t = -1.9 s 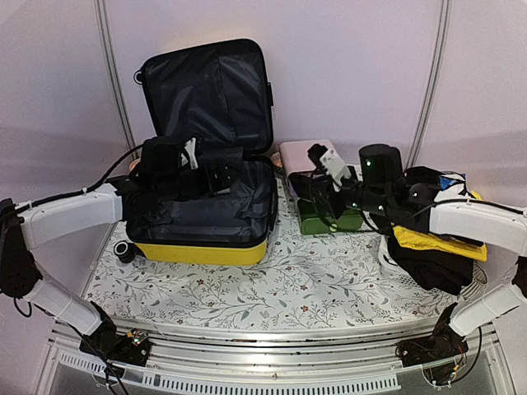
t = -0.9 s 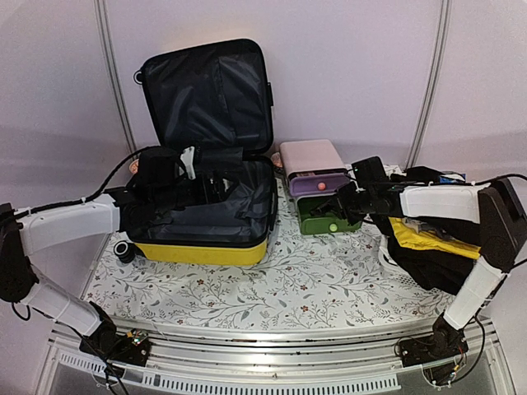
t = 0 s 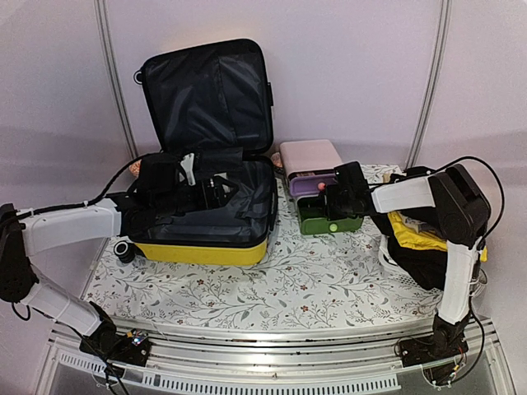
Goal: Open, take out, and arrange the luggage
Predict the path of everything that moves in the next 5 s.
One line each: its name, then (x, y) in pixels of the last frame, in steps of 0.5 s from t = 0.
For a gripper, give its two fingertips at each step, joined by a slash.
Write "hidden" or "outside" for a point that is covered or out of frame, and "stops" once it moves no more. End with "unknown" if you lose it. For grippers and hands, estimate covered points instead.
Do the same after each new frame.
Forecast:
round white jar with blue label: hidden hidden hidden hidden hidden hidden (217, 156) (255, 178) (258, 189) (262, 193) (270, 200)
robot's left gripper: (214, 193)/(238, 188) (214, 194)/(238, 188) (195, 185)/(222, 179) (198, 196)/(218, 190) (206, 190)/(215, 187) (197, 184)/(203, 182) (212, 162)/(217, 159) (254, 187)/(255, 182) (257, 199)/(257, 193) (261, 204)/(261, 198) (262, 211)/(262, 188)
robot's right gripper: (320, 197)/(321, 207) (324, 193)/(325, 209) (321, 171)/(330, 183) (326, 186)/(338, 193) (327, 183)/(340, 189) (325, 185)/(337, 191) (298, 179)/(309, 175) (270, 206)/(278, 176) (273, 210)/(276, 184) (269, 209)/(270, 193) (272, 207)/(272, 198)

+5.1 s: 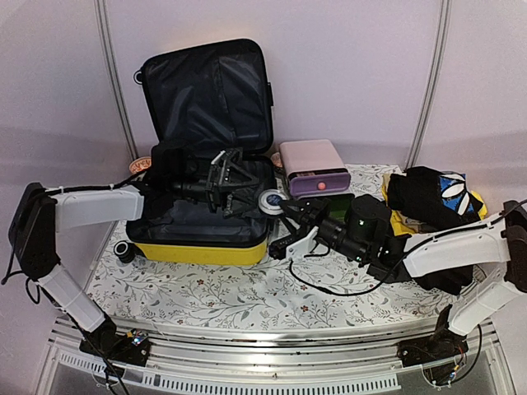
round white jar with blue label: (273, 202) hidden hidden hidden hidden (338, 214) stops
small white rectangular case: hidden (222, 184) (222, 184) (222, 184) (222, 184) (222, 184) (222, 184) (222, 184) hidden (225, 181) (243, 139)
robot's left gripper: (255, 204)/(257, 182) (230, 193)/(235, 173) (228, 202)/(234, 183) (222, 203)/(230, 184) (220, 202)/(229, 183) (216, 188)/(228, 171) (198, 188)/(221, 181) (208, 180)/(233, 178) (213, 189)/(228, 188) (219, 187)/(228, 187) (243, 149)/(243, 145)
robot's right gripper: (280, 213)/(280, 203) (305, 209)/(306, 199) (326, 210)/(329, 202) (339, 210)/(342, 202) (336, 210)/(342, 196) (329, 211)/(337, 190) (310, 190)/(321, 170) (309, 184)/(323, 157) (309, 181)/(323, 155) (313, 174)/(329, 147) (305, 163)/(321, 146)

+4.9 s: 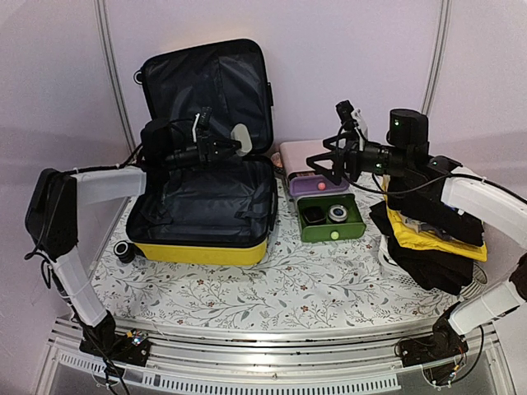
small white rectangular case: (241, 139) (257, 141) (264, 142) (264, 143) (273, 149) (298, 163) (323, 177) (330, 192) (335, 208) (337, 215) (333, 217)
robot's left gripper: (239, 149)/(240, 146) (267, 152)/(261, 146) (268, 156)/(260, 149) (268, 157)/(260, 150) (270, 165)/(253, 148) (239, 165)/(227, 151) (239, 171)/(229, 158) (237, 173)/(231, 160) (237, 178)/(235, 166) (240, 175)/(237, 164) (240, 178)/(239, 167)
robot's right gripper: (307, 162)/(323, 144) (260, 183)/(289, 148) (266, 162)/(297, 136) (255, 161)/(279, 139) (261, 152)/(272, 143) (334, 129)/(339, 126) (326, 170)/(328, 176) (330, 198)/(339, 199) (331, 207)/(340, 206) (332, 212)/(342, 210) (311, 209)/(325, 209)

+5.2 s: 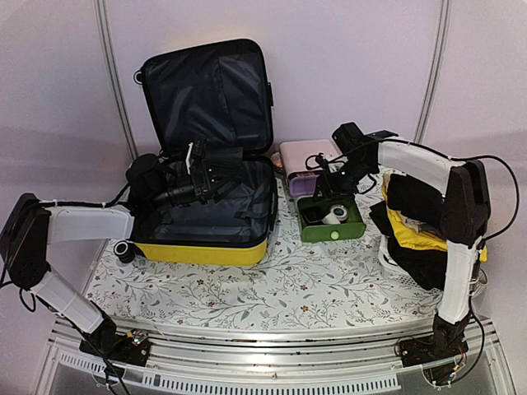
robot's left gripper: (240, 180)/(241, 169) (224, 176)/(238, 169) (171, 194)/(198, 189) (181, 227)/(201, 224) (157, 222)/(182, 218) (163, 254)/(167, 254) (237, 245)/(241, 244) (256, 241)/(261, 240) (236, 163)/(244, 161) (228, 153)/(237, 150) (222, 156)/(232, 153)
robot's right gripper: (314, 201)/(326, 201) (328, 219)/(329, 219) (341, 212)/(344, 212) (314, 184)/(316, 184) (329, 197)/(332, 197) (332, 207)/(334, 207) (341, 201)/(343, 202) (342, 195)/(344, 195) (323, 178)/(336, 179) (318, 210)/(337, 208) (322, 222)/(339, 220)

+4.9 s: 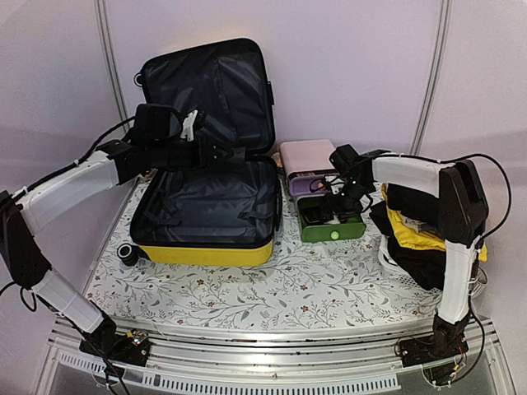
black compact case: (314, 215) (314, 215) (313, 214) (313, 213) (313, 213) (313, 213) (312, 212) (310, 205) hidden hidden hidden
small white rectangular case: (331, 219) (324, 215) (317, 215) (320, 222) (324, 223) (324, 223) (323, 220) (321, 210) hidden hidden hidden
green drawer: (331, 219) (331, 219) (331, 219) (331, 219) (331, 219) (331, 219) (331, 218) (328, 209) (324, 201) stops
robot's left gripper: (222, 156)/(232, 154) (222, 156)/(232, 153) (221, 159)/(232, 156) (221, 158)/(231, 155) (222, 160)/(232, 157) (223, 161)/(233, 158) (222, 162)/(232, 159) (220, 163)/(231, 160) (217, 161)/(228, 158) (212, 163)/(224, 161) (180, 176)/(204, 176)
robot's right gripper: (321, 221)/(339, 219) (325, 217)/(332, 217) (313, 212)/(321, 214) (325, 216)/(341, 218) (319, 210)/(334, 209) (328, 236)/(342, 236) (329, 231)/(340, 231) (329, 214)/(339, 213) (322, 203)/(330, 203) (321, 200)/(331, 200) (330, 176)/(356, 173)

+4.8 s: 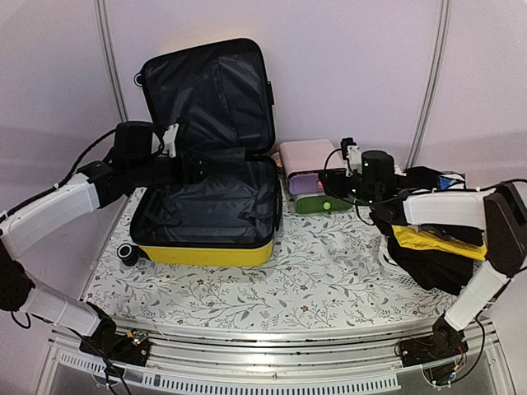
white basket of clothes: (429, 232) (429, 232) (429, 232) (429, 232) (430, 231) (428, 218) (421, 200) (412, 184) (405, 173) stops
robot's left gripper: (200, 167)/(217, 165) (162, 203)/(186, 206) (165, 207)/(187, 206) (171, 207)/(194, 206) (171, 205)/(194, 205) (170, 201)/(193, 201) (169, 198)/(193, 198) (153, 197)/(179, 194) (131, 199)/(162, 199) (113, 206)/(142, 204) (122, 202)/(150, 203)
robot's right gripper: (320, 175)/(338, 174) (348, 194)/(376, 186) (366, 192)/(384, 191) (375, 289)/(375, 289) (400, 289)/(401, 289) (429, 265)/(429, 266) (418, 229)/(418, 229) (416, 197)/(422, 200) (403, 218)/(426, 218) (395, 210)/(422, 207) (397, 203)/(424, 200)

